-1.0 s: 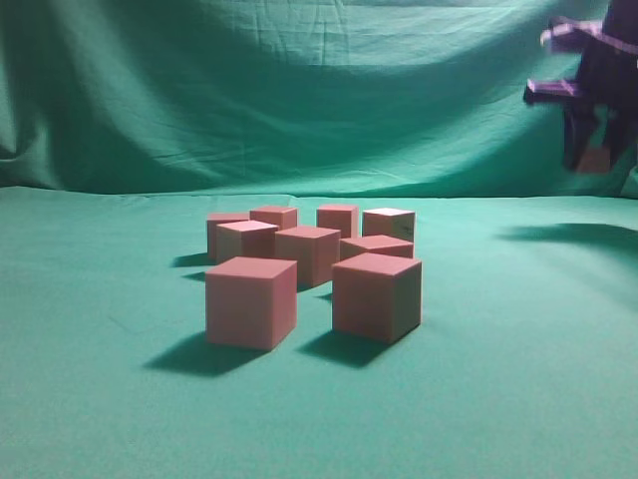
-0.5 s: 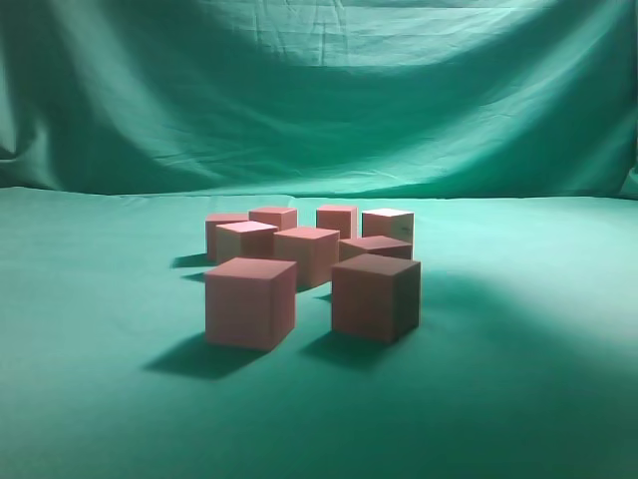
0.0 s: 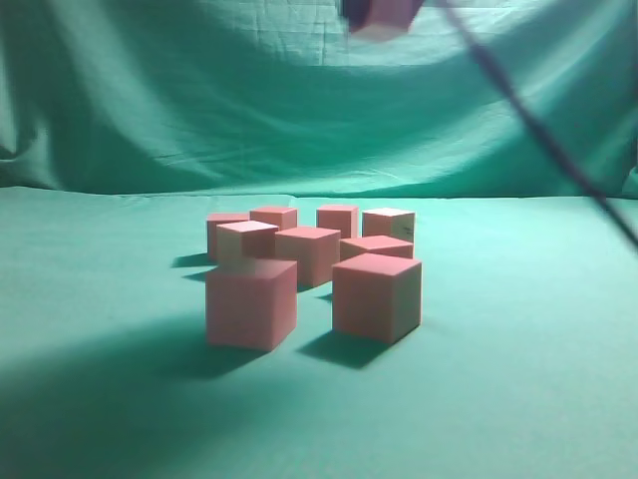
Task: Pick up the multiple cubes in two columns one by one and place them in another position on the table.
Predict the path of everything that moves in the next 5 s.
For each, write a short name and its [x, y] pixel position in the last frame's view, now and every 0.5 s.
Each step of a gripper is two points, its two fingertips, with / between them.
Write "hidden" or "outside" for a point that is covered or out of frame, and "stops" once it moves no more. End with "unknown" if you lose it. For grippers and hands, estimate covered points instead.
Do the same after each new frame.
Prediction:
pink cube: [382, 14] [197, 138] [148, 260] [145, 291] stops
black robot gripper: [353, 30]/[409, 20] [155, 166]/[233, 155] [103, 291]/[185, 274] [99, 296]/[182, 282] [22, 287]/[218, 262] outside outside outside outside outside outside

